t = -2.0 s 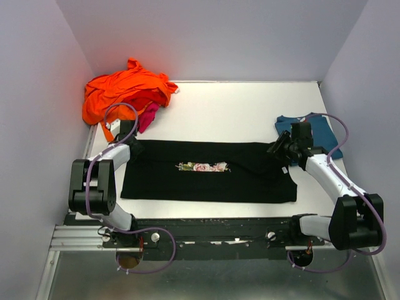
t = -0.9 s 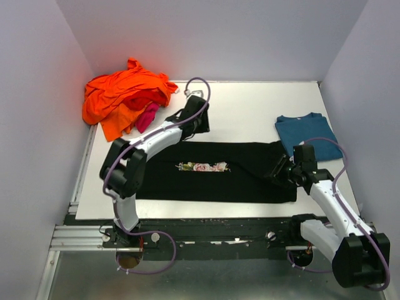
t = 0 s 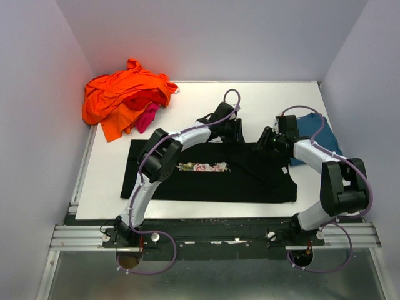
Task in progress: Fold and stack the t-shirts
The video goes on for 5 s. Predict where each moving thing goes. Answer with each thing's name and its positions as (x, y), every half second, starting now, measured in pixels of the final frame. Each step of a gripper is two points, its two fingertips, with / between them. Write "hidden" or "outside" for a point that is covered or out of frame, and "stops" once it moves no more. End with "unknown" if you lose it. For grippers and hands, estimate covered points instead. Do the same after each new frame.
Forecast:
robot's left gripper: (237, 143)/(244, 142) (238, 144)/(245, 143) (238, 144)/(244, 144) (238, 144)/(245, 144) (238, 144)/(245, 144) (232, 140)/(242, 142) (223, 182)/(231, 183) (227, 183)/(233, 183) (228, 186)/(232, 186) (230, 187)/(230, 187) (226, 184)/(226, 184)
robot's right gripper: (253, 149)/(259, 152) (252, 154)/(257, 156) (253, 159)/(253, 159) (244, 180)/(244, 180) (247, 163)/(257, 168) (267, 173)/(275, 178) (274, 187)/(279, 190) (274, 189)/(279, 193) (275, 192)/(276, 193) (272, 194)/(272, 194) (268, 197)/(268, 197)

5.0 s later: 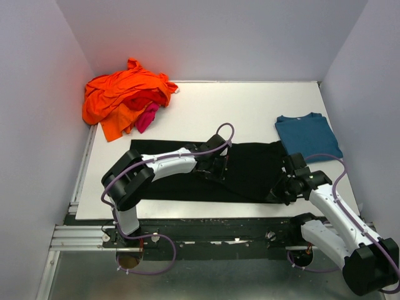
black floral t-shirt: (209, 171) (209, 171) (209, 171) (209, 171) (209, 171) (209, 171) (209, 166) (202, 164) (204, 168) stops
robot's left gripper: (225, 183)/(225, 183) (214, 180)/(225, 182) (218, 164)/(227, 166) (199, 151)/(207, 151) (164, 148)/(164, 148) (149, 146)/(149, 146) (156, 155)/(156, 155) (171, 181)/(171, 181) (166, 154)/(169, 152) (178, 127)/(190, 124) (183, 131)/(193, 128)
robot's right gripper: (267, 199)/(267, 199) (263, 195)/(271, 204) (273, 179)/(277, 182) (273, 168)/(273, 168) (272, 169)/(272, 169) (269, 167)/(269, 167) (264, 154)/(264, 154) (234, 129)/(234, 129) (240, 120)/(246, 122) (248, 156)/(257, 162) (246, 151)/(251, 155)

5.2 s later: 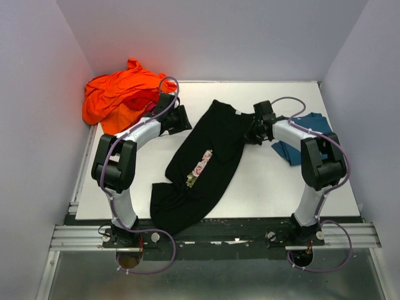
black floral t-shirt: (201, 167) (204, 156) (206, 151) (206, 151) (206, 151) (212, 151) (215, 151) (215, 151) (215, 151) (215, 150) (215, 146)
robot's left gripper: (182, 131)/(191, 128) (179, 132)/(187, 128) (177, 137)/(185, 132) (169, 159)/(177, 155) (167, 170)/(177, 165) (174, 191)/(185, 187) (176, 200)/(185, 197) (177, 207)/(184, 205) (177, 208)/(184, 206) (179, 209)/(183, 207) (183, 208)/(183, 208)
robot's right gripper: (245, 141)/(245, 141) (235, 107)/(236, 108) (240, 122)/(248, 127) (234, 155)/(242, 158) (236, 167)/(236, 167) (243, 162)/(254, 166) (245, 196)/(254, 199) (249, 213)/(254, 214) (248, 216)/(249, 217) (248, 216)/(248, 216) (247, 207)/(247, 207)

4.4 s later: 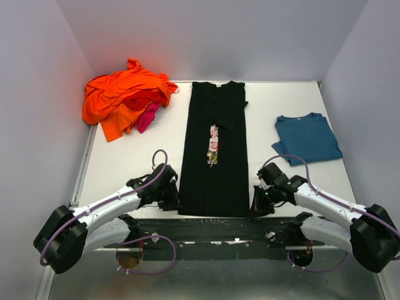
black floral t-shirt: (215, 151) (215, 146) (216, 138) (216, 126) (216, 123) (217, 122) (217, 122) (217, 122) (217, 127) (217, 136) (217, 140)
robot's left gripper: (179, 208)/(183, 207) (182, 210)/(182, 210) (189, 166)/(189, 166) (187, 131)/(187, 131) (190, 115)/(190, 115) (190, 111)/(195, 108) (181, 140)/(189, 135) (184, 151)/(189, 148) (186, 150)/(186, 150) (189, 170)/(189, 170) (185, 177)/(186, 177)
robot's right gripper: (248, 217)/(248, 217) (248, 215)/(248, 215) (244, 174)/(244, 174) (243, 135)/(243, 135) (246, 121)/(246, 121) (243, 115)/(250, 120) (247, 148)/(255, 152) (246, 156)/(250, 158) (247, 157)/(247, 157) (252, 174)/(252, 174) (249, 175)/(255, 178)

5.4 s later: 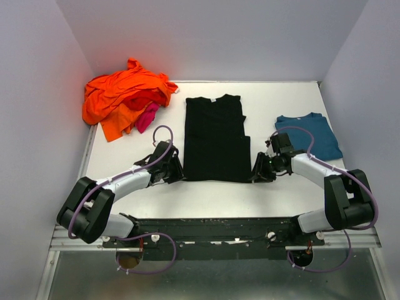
black floral t-shirt: (216, 141) (216, 141) (217, 142) (216, 137) (216, 131) (216, 126) (216, 126) (216, 126) (215, 126) (224, 129) (256, 128)
robot's left gripper: (182, 179)/(187, 177) (184, 179)/(188, 177) (184, 177)/(184, 177) (183, 151)/(183, 151) (184, 111)/(184, 111) (185, 103)/(195, 98) (184, 108)/(192, 105) (186, 111)/(193, 108) (194, 107)/(194, 107) (194, 113)/(194, 113) (222, 115)/(222, 115)
robot's right gripper: (249, 178)/(254, 181) (249, 182)/(249, 182) (251, 178)/(251, 178) (256, 151)/(256, 151) (249, 111)/(249, 111) (243, 107)/(252, 113) (240, 107)/(249, 112) (239, 111)/(245, 114) (239, 112)/(239, 112) (244, 109)/(244, 109) (270, 112)/(270, 112)

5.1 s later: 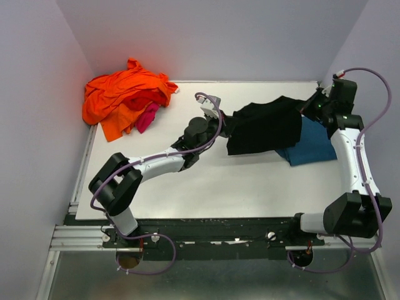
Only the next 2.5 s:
black floral t-shirt: (265, 127) (310, 142) (315, 138) (311, 135) stops
robot's left gripper: (238, 118)/(238, 118) (286, 136)/(286, 136) (295, 124)/(295, 124) (273, 118)/(287, 117) (270, 125)/(281, 124) (225, 126)/(243, 125)
robot's right gripper: (298, 107)/(298, 107) (344, 121)/(344, 121) (345, 114)/(345, 114) (328, 106)/(336, 114) (324, 115)/(332, 123) (269, 117)/(288, 121)

